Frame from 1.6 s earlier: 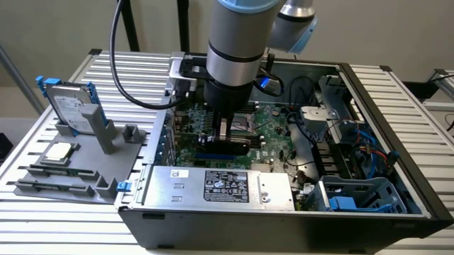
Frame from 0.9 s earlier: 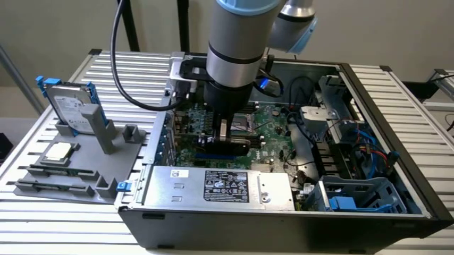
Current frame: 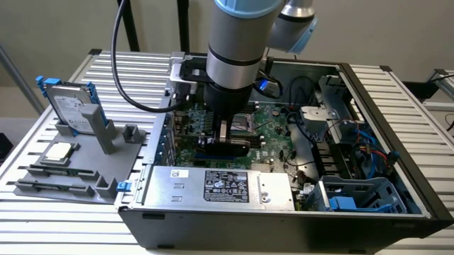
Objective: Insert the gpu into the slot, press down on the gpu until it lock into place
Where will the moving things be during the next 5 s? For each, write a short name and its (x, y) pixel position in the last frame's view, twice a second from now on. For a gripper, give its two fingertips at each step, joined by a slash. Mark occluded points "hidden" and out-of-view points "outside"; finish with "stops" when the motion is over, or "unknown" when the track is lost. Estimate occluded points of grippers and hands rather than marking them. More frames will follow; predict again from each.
gripper: (217, 138)/(217, 144) (217, 138)/(217, 145) (217, 139)/(217, 145) (217, 139)/(217, 145) (217, 140)/(216, 146) (217, 140)/(216, 146) (217, 140)/(216, 147) (217, 139)/(216, 148) (217, 134)/(217, 144) (217, 128)/(217, 137) (217, 128)/(217, 132)

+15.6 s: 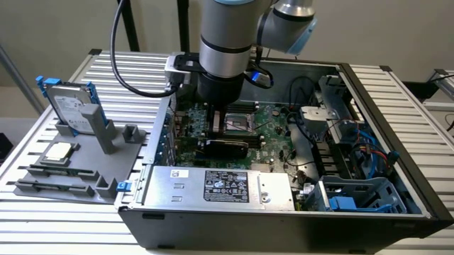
gripper: (212, 135)/(212, 135) (212, 136)/(212, 136) (212, 135)/(212, 136) (212, 131)/(212, 131) (210, 130)/(210, 130) (206, 130)/(206, 130) (201, 129)/(201, 130) (196, 129)/(196, 129) (192, 131)/(192, 132) (188, 133)/(188, 133) (186, 132)/(186, 133)

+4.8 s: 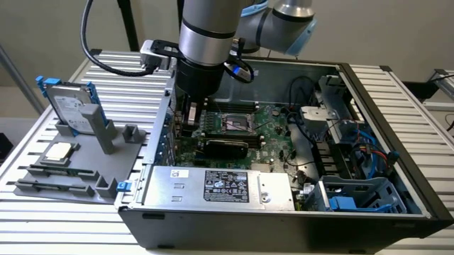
gripper: (187, 133)/(187, 133) (186, 132)/(186, 132) (184, 131)/(184, 131) (182, 130)/(182, 131) (180, 130)/(180, 130) (179, 130)/(179, 130) stops

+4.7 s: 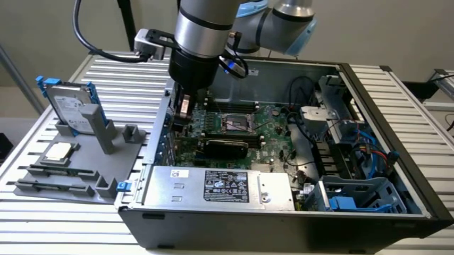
gripper: (178, 127)/(178, 128) (177, 127)/(177, 127) (176, 126)/(176, 126) (176, 126)/(176, 126) (176, 126)/(176, 126) (176, 127)/(176, 127) (176, 125)/(176, 125) (177, 122)/(177, 122) (183, 123)/(183, 124) (192, 125)/(192, 125) (200, 126)/(200, 126)

